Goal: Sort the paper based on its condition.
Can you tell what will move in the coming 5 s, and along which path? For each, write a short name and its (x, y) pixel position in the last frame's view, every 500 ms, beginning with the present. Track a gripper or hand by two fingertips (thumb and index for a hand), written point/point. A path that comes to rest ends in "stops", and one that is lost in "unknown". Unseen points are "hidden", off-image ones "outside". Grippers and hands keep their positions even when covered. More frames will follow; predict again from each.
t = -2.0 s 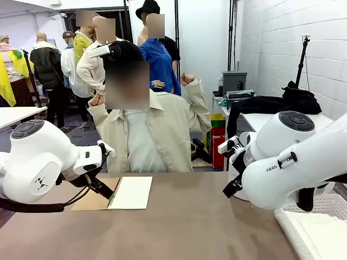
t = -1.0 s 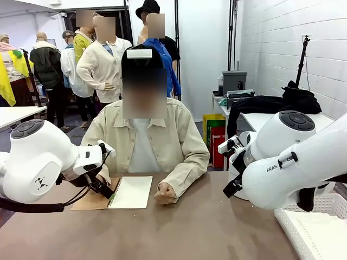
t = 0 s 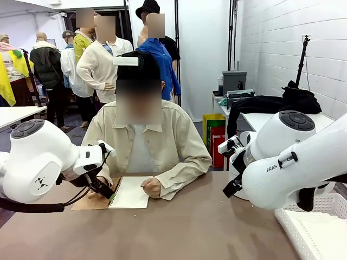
orange pencil: hidden (98, 187) (96, 186) (95, 186) (95, 186) (94, 187) (98, 184) (118, 175) (126, 180) stops
hand on the left: (105, 191)/(101, 195) (103, 190)/(100, 195) (102, 190)/(99, 194) (101, 191)/(98, 195) (101, 190)/(98, 195) (101, 190)/(98, 195) (105, 189)/(103, 193) (125, 183)/(128, 189) (132, 186)/(133, 192) (131, 186)/(132, 192) (130, 186)/(130, 192)
hand on the right: (143, 184)/(144, 188) (149, 185)/(149, 190) (151, 185)/(150, 190) (150, 185)/(150, 190) (150, 185)/(150, 190) (152, 186)/(151, 190) (151, 189)/(150, 194) (143, 200)/(140, 208) stops
robot's left gripper: (114, 199)/(97, 188) (115, 190)/(100, 180) (96, 164)/(86, 155) (74, 136)/(65, 127) (69, 130)/(59, 121) (70, 131)/(60, 122) (71, 128)/(61, 119) (70, 123)/(60, 115) (70, 122)/(60, 114) (71, 119)/(60, 112) (68, 119)/(58, 111)
robot's right gripper: (245, 183)/(226, 196) (229, 178)/(210, 190) (230, 155)/(210, 165) (235, 118)/(214, 127) (237, 106)/(215, 116) (237, 106)/(215, 115) (230, 103)/(208, 112) (227, 102)/(205, 110) (227, 100)/(204, 108) (227, 101)/(204, 109) (233, 100)/(210, 108)

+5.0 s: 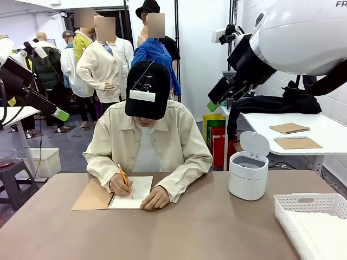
orange pencil: (125, 180) (126, 179) (127, 179) (126, 179) (124, 179) (124, 178) (122, 179) (119, 178) (121, 178) (104, 184) (102, 191)
hand on the left: (130, 186)/(130, 192) (131, 185)/(131, 191) (132, 185)/(132, 191) (131, 185)/(130, 191) (129, 186)/(127, 192) (128, 185)/(126, 191) (127, 185)/(125, 191) (124, 185)/(121, 191) (125, 184)/(124, 190) (107, 189)/(104, 194) (107, 195)/(106, 202)
hand on the right: (143, 201)/(140, 208) (143, 201)/(140, 208) (143, 201)/(140, 208) (143, 201)/(140, 208) (143, 201)/(140, 208) (143, 201)/(140, 208) (143, 201)/(140, 208) (143, 201)/(140, 208) (143, 201)/(140, 208) (136, 199)/(135, 208) (132, 196)/(130, 202)

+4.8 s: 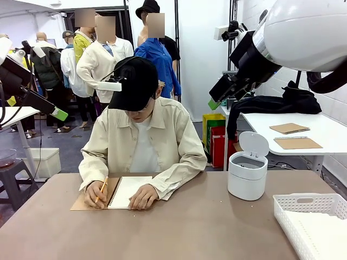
white sheet of paper: (131, 192) (131, 188) (134, 181) (139, 176) (146, 171) (148, 170) (140, 162) (157, 156) (181, 150) (200, 146) (200, 145)
orange pencil: (101, 191) (103, 191) (103, 192) (103, 192) (103, 191) (110, 176) (118, 161) (127, 160) (131, 164) (133, 167) (132, 166)
hand on the left: (106, 195)/(105, 201) (108, 196)/(108, 203) (107, 197)/(108, 203) (107, 197)/(108, 203) (107, 196)/(108, 202) (115, 178)/(116, 185) (124, 162)/(128, 167) (134, 158)/(139, 167) (138, 163)/(141, 171) (139, 169)/(141, 174) (139, 168)/(141, 174)
hand on the right: (130, 199)/(129, 207) (134, 191)/(132, 193) (139, 185)/(141, 188) (152, 174)/(149, 181) (161, 169)/(155, 175) (160, 169)/(156, 174) (159, 155)/(153, 166) (172, 152)/(167, 159) (185, 151)/(179, 157) (195, 150)/(187, 155) (195, 149)/(187, 155)

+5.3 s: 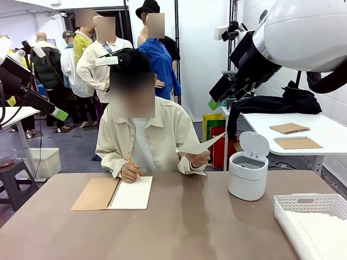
robot's right gripper: (236, 99)/(212, 106) (236, 99)/(212, 106) (224, 107)/(201, 104) (226, 113)/(207, 94) (229, 123)/(210, 106) (223, 123)/(211, 97) (219, 130)/(209, 103) (224, 148)/(210, 124) (224, 153)/(210, 128) (218, 153)/(205, 128) (213, 150)/(204, 133)

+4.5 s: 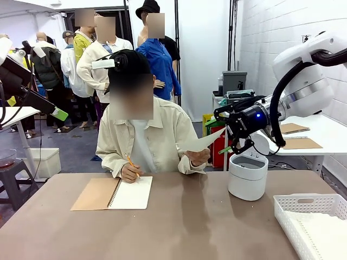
white sheet of paper: (201, 142) (200, 141) (199, 139) (199, 139) (207, 143) (235, 165) (269, 189) (302, 213) (314, 219) (320, 222) (326, 229)
orange pencil: (133, 166) (133, 166) (133, 166) (131, 166) (124, 167) (120, 164) (123, 170) (127, 176) stops
hand on the left: (139, 168)/(142, 173) (139, 168)/(142, 173) (139, 168)/(142, 173) (138, 168)/(140, 174) (131, 169)/(133, 175) (125, 170)/(125, 176) (129, 176)/(129, 181) (133, 181)/(132, 187) (133, 182)/(132, 188) (132, 182)/(131, 188) (130, 183)/(128, 188)
hand on the right: (195, 147)/(187, 153) (195, 147)/(187, 153) (195, 147)/(187, 152) (187, 154)/(180, 160) (144, 192)/(143, 200) (135, 199)/(137, 207) stops
robot's right gripper: (218, 153)/(205, 128) (213, 150)/(204, 133) (204, 143)/(202, 139) (203, 141)/(203, 140) (207, 134)/(206, 134) (239, 159)/(239, 159) (284, 189)/(284, 189) (305, 200)/(305, 200) (307, 202)/(306, 202) (335, 216)/(334, 215) (331, 218)/(330, 218)

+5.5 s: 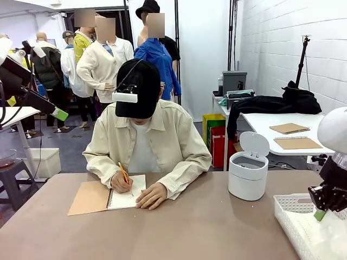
white sheet of paper: (324, 233) (324, 229) (324, 224) (321, 222) (316, 222) (317, 221) (320, 226) (323, 234) (324, 237) stops
robot's right gripper: (319, 220)/(319, 220) (317, 216)/(317, 216) (313, 214)/(313, 214) (308, 213)/(308, 213) (313, 216)/(312, 216) (311, 215)/(310, 215) (340, 221)/(327, 220) outside outside/(336, 182) outside/(340, 184) (329, 139)/(315, 159)

